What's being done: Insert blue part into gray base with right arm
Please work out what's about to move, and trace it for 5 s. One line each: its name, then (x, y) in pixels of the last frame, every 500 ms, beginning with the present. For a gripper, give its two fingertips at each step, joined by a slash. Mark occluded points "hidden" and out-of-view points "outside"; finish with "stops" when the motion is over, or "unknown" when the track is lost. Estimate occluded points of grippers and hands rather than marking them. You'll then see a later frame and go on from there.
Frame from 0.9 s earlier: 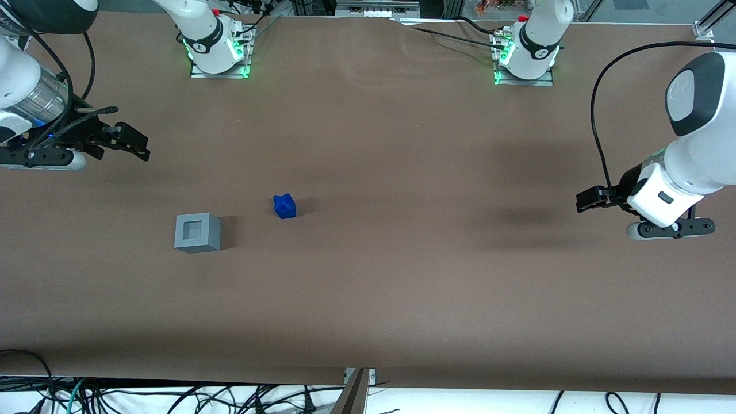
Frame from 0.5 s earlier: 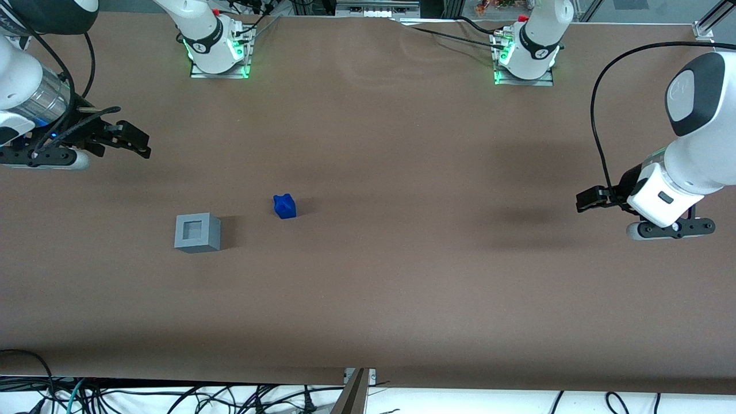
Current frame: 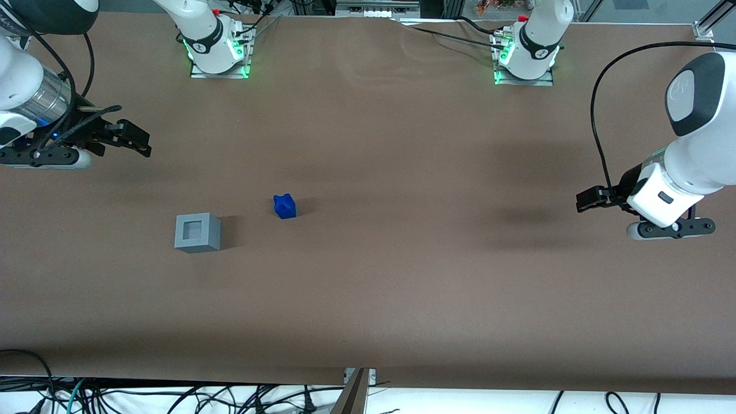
blue part: (284, 206) (284, 206) (284, 206) (284, 206) (284, 206) (284, 206) (284, 206) (284, 206) (284, 206) (278, 208) (269, 211)
gripper: (106, 153)/(148, 154) (106, 153)/(148, 153) (107, 153)/(149, 154) (124, 157)/(164, 156) (189, 165)/(227, 163) (248, 181)/(281, 177) (269, 190)/(299, 185) (269, 197)/(298, 191) (270, 205)/(299, 199) (275, 208)/(296, 204) (260, 215)/(276, 213)

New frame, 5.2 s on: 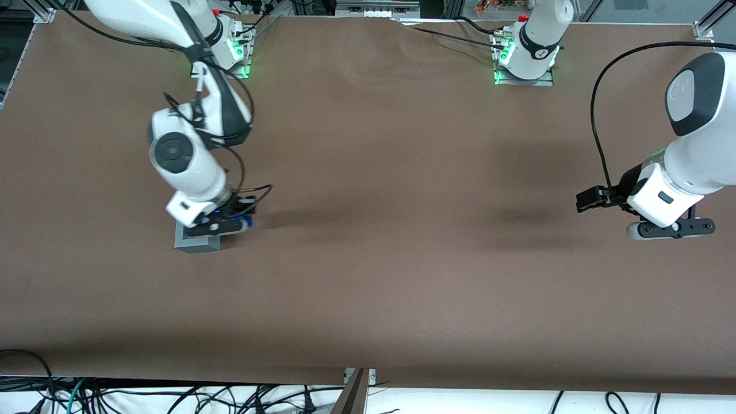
blue part: (239, 216) (173, 223) (176, 224) (186, 228) stops
gripper: (228, 219)/(246, 217) (160, 225)/(179, 223) (165, 226)/(182, 224) (174, 230)/(191, 228) (175, 230)/(193, 228) (176, 232)/(193, 230) (175, 234)/(195, 232) (159, 234)/(193, 231) (99, 187)/(139, 183) (83, 161)/(126, 158) (83, 153)/(126, 150)

